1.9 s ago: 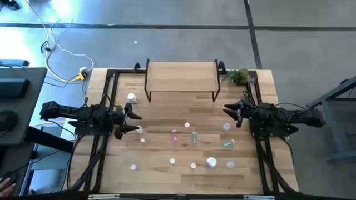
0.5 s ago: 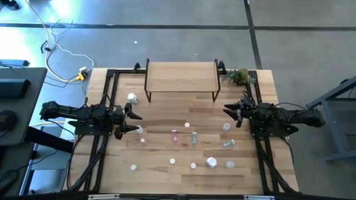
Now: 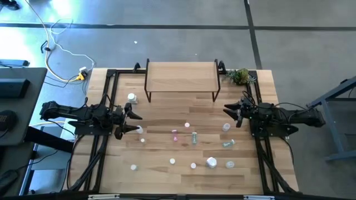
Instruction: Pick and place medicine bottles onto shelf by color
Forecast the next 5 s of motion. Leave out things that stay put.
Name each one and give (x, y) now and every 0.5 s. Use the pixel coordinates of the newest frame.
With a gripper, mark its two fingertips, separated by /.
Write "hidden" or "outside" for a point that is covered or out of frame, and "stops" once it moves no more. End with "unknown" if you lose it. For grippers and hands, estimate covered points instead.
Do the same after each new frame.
robot's right gripper: (223, 109)/(224, 106) (223, 109)/(224, 106) (223, 109)/(224, 106) (223, 108)/(224, 104) (225, 104)/(225, 102) (235, 93)/(236, 89) (232, 98)/(235, 95) (225, 115)/(232, 113) (224, 123)/(233, 121) (223, 125)/(233, 124) (222, 127)/(230, 126)

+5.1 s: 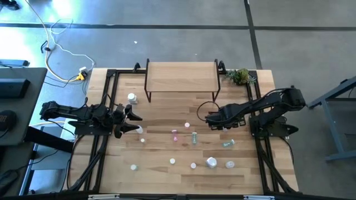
small white bottle: (226, 127) (224, 128) (221, 128) hidden hidden hidden hidden hidden hidden hidden (210, 82)
robot's left gripper: (142, 121)/(140, 128) (142, 121)/(140, 128) (143, 120)/(140, 127) (143, 117)/(141, 124) (143, 116)/(141, 123) (143, 112)/(142, 119) (142, 110)/(142, 117) (142, 110)/(142, 116) (142, 110)/(142, 116) (141, 107)/(140, 111) (133, 94)/(135, 100)
robot's right gripper: (223, 127)/(230, 126) (224, 129)/(228, 128) (210, 125)/(214, 124) (199, 108)/(203, 107) (205, 78)/(209, 77) (209, 78)/(212, 76) (208, 83)/(211, 80) (207, 83)/(211, 80) (206, 82)/(211, 79) (203, 68)/(209, 64) (204, 62)/(209, 57)

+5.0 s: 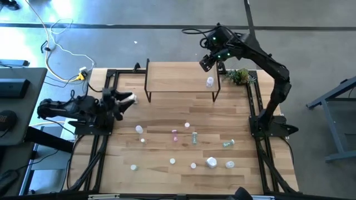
robot's left gripper: (133, 94)/(135, 100) (128, 91)/(134, 97) (130, 95)/(135, 100) (128, 94)/(134, 97) (128, 94)/(135, 98) (128, 95)/(135, 98) (129, 96)/(134, 98) (127, 87)/(132, 89) (123, 61)/(129, 62) (142, 50)/(148, 52) (151, 60)/(157, 62)

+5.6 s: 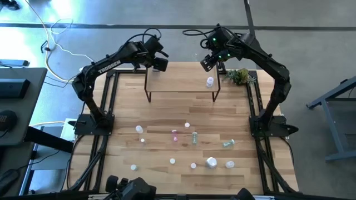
robot's left gripper: (151, 63)/(157, 64) (152, 64)/(158, 66) (152, 63)/(158, 66) (151, 62)/(158, 65) (153, 60)/(159, 63) (155, 74)/(159, 79) (157, 95)/(160, 100) (152, 109)/(155, 115) (149, 113)/(152, 119) (147, 110)/(149, 116) (147, 109)/(149, 116)
robot's right gripper: (206, 61)/(212, 57) (206, 62)/(212, 57) (206, 62)/(212, 57) (206, 62)/(212, 57) (205, 65)/(210, 61) (204, 79)/(208, 74) (205, 99)/(209, 93) (200, 117)/(204, 111) (188, 127)/(192, 120) (187, 129)/(189, 122) (185, 128)/(187, 121)

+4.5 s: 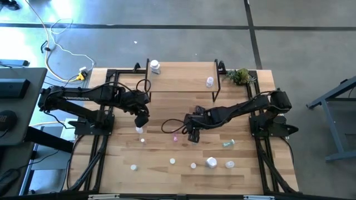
robot's right gripper: (187, 129)/(189, 122) (185, 128)/(187, 121) (185, 127)/(187, 121) (186, 126)/(187, 124) (181, 119)/(182, 116) (177, 93)/(177, 90) (192, 64)/(193, 61) (197, 61)/(198, 58) (199, 67)/(200, 65) stops

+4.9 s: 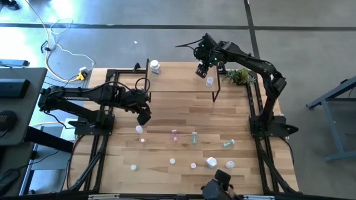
robot's left gripper: (148, 107)/(151, 113) (147, 107)/(151, 114) (147, 116)/(149, 124) (138, 134)/(138, 144) (131, 155)/(129, 165) (134, 161)/(133, 171) (135, 162)/(135, 172) (134, 166)/(134, 171) (137, 164)/(136, 168) (147, 140)/(147, 145) (150, 103)/(151, 107)
robot's right gripper: (199, 69)/(202, 64) (200, 66)/(203, 61) (203, 62)/(207, 57) (205, 62)/(210, 57) (203, 66)/(207, 61) (202, 70)/(206, 65) (204, 74)/(209, 69) stops

